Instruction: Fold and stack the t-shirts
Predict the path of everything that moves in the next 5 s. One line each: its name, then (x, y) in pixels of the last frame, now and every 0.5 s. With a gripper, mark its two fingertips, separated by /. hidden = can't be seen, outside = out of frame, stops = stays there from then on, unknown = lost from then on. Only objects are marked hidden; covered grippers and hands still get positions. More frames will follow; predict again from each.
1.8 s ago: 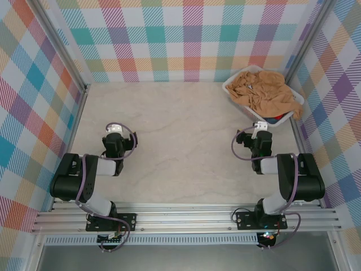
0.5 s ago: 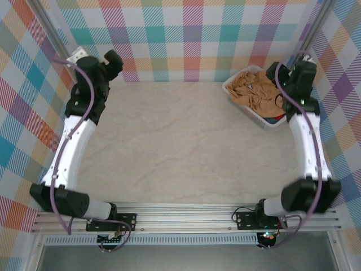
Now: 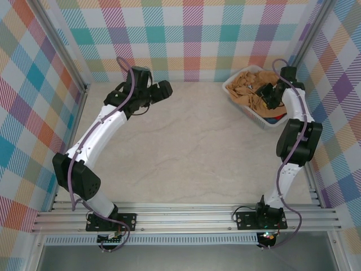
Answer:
tan t-shirt with bear print: (263, 94) (263, 94) (262, 94) (263, 82) (206, 115) (148, 151) (148, 151) (150, 150) (163, 137) (167, 127) (161, 122)
robot's left gripper: (151, 95)/(167, 89) (151, 98)/(167, 91) (150, 97)/(166, 91) (145, 95)/(160, 89) (121, 93)/(139, 84) (106, 119)/(123, 109) (114, 153)/(127, 145) (114, 157)/(125, 147) (117, 153)/(126, 141) (130, 154)/(139, 142) (140, 149)/(140, 149)
robot's right gripper: (257, 95)/(263, 103) (251, 97)/(256, 104) (250, 101)/(252, 103) (259, 71)/(259, 71) (199, 38)/(199, 38) (161, 135)/(168, 137) (174, 185)/(183, 183) (185, 179)/(185, 179) (219, 108)/(223, 108) (210, 144)/(219, 148) (202, 144)/(206, 147)

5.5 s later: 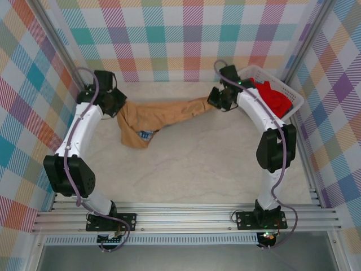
tan t-shirt with bear print: (154, 117) (163, 96) (170, 119) (176, 152) (174, 148) (164, 137) (164, 139) (165, 141) (165, 143) (165, 143) (161, 99)
robot's left gripper: (120, 104)/(120, 104) (104, 59)/(104, 59) (120, 172)/(129, 164) (122, 163)/(130, 156) (126, 157)/(128, 155) (108, 131)/(112, 127) (143, 105)/(148, 101) (135, 105)/(140, 101) (147, 98)/(154, 93) (157, 100)/(157, 100) (138, 60)/(138, 60)
robot's right gripper: (211, 104)/(211, 104) (219, 71)/(219, 71) (224, 156)/(228, 157) (225, 148)/(233, 151) (216, 144)/(220, 145) (205, 146)/(207, 147) (212, 140)/(218, 142) (227, 136)/(235, 139) (228, 132)/(235, 135) (228, 134)/(230, 134) (223, 91)/(223, 91)

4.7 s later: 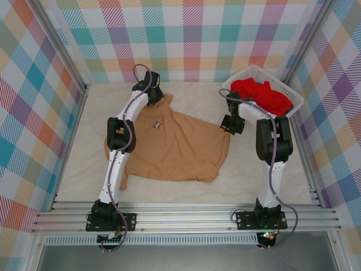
tan t-shirt with bear print: (165, 143) (158, 70) (161, 64) (171, 103) (175, 119) (175, 119) (175, 120) (174, 123) stops
robot's left gripper: (155, 98)/(156, 98) (106, 25)/(106, 25) (118, 65)/(119, 65) (119, 161)/(126, 151) (131, 151)/(138, 144) (141, 155)/(145, 152) (148, 155)/(148, 155) (165, 167)/(165, 167) (160, 173)/(170, 169) (141, 181)/(147, 174) (145, 176)/(145, 176)
robot's right gripper: (229, 132)/(229, 132) (226, 53)/(226, 53) (224, 82)/(224, 82) (224, 143)/(231, 148) (223, 144)/(228, 148) (218, 141)/(224, 145) (216, 135)/(221, 139) (219, 142)/(224, 146) (220, 148)/(226, 152) (220, 149)/(226, 152) (208, 149)/(213, 152)

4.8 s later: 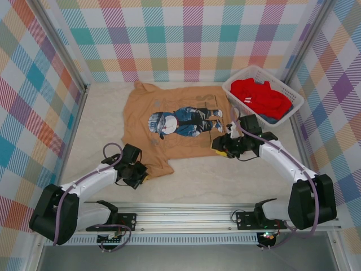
tan t-shirt with bear print: (174, 125) (174, 126) (173, 127) (173, 128) (172, 128) (171, 128) (171, 128) (170, 128) (170, 128) (165, 113) (155, 103)
robot's left gripper: (145, 178)/(145, 178) (145, 187)/(145, 187) (141, 173)/(148, 166) (137, 159)/(141, 154) (129, 153)/(136, 145) (124, 169)/(131, 163) (124, 190)/(132, 184) (131, 187)/(137, 181) (133, 187)/(133, 187) (121, 105)/(121, 105) (80, 60)/(80, 60)
robot's right gripper: (211, 148)/(216, 151) (208, 149)/(214, 153) (216, 150)/(222, 153) (225, 144)/(230, 146) (230, 156)/(236, 160) (230, 159)/(234, 162) (231, 155)/(231, 155) (230, 152)/(230, 152) (230, 152)/(230, 152) (230, 102)/(230, 102) (241, 80)/(241, 80)

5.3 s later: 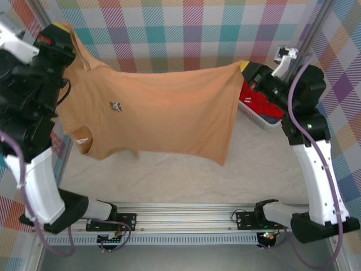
tan t-shirt with bear print: (146, 106) (153, 117) (138, 43) (157, 112) (160, 127) (165, 125) (163, 110) (154, 109) (150, 109) (152, 109) (166, 126)
robot's left gripper: (62, 25)/(62, 25) (95, 34)/(95, 34) (50, 4)/(50, 4) (128, 157)/(128, 157) (132, 180)/(132, 180) (158, 172)/(158, 172) (102, 73)/(102, 73) (62, 18)/(62, 18) (77, 16)/(77, 16) (67, 51)/(67, 51) (129, 174)/(129, 173)
robot's right gripper: (243, 64)/(243, 64) (219, 55)/(219, 55) (233, 34)/(233, 34) (218, 125)/(218, 125) (222, 148)/(222, 148) (234, 153)/(234, 153) (228, 85)/(228, 85) (221, 48)/(221, 48) (225, 36)/(225, 36) (232, 62)/(232, 62) (222, 146)/(222, 146)

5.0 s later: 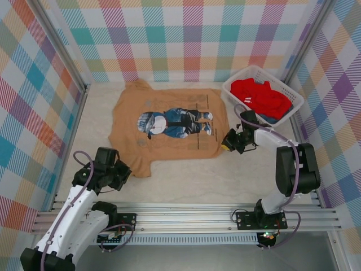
tan t-shirt with bear print: (166, 126) (167, 129) (168, 130) (168, 130) (162, 132) (153, 135) (153, 133) (159, 131) (163, 129) stops
robot's left gripper: (129, 174)/(129, 174) (134, 180)/(134, 180) (132, 171)/(143, 157) (126, 109)/(126, 109) (124, 109)/(124, 109) (103, 123)/(104, 120) (121, 117)/(123, 112) (133, 108)/(135, 105) (128, 115)/(135, 106) (120, 177)/(123, 172) (124, 180)/(126, 177)
robot's right gripper: (222, 146)/(222, 146) (225, 152)/(225, 152) (230, 154)/(236, 158) (226, 128)/(231, 132) (215, 114)/(218, 117) (205, 124)/(208, 127) (205, 127)/(208, 130) (214, 134)/(217, 137) (219, 126)/(224, 130) (205, 131)/(211, 134) (207, 143)/(211, 145)

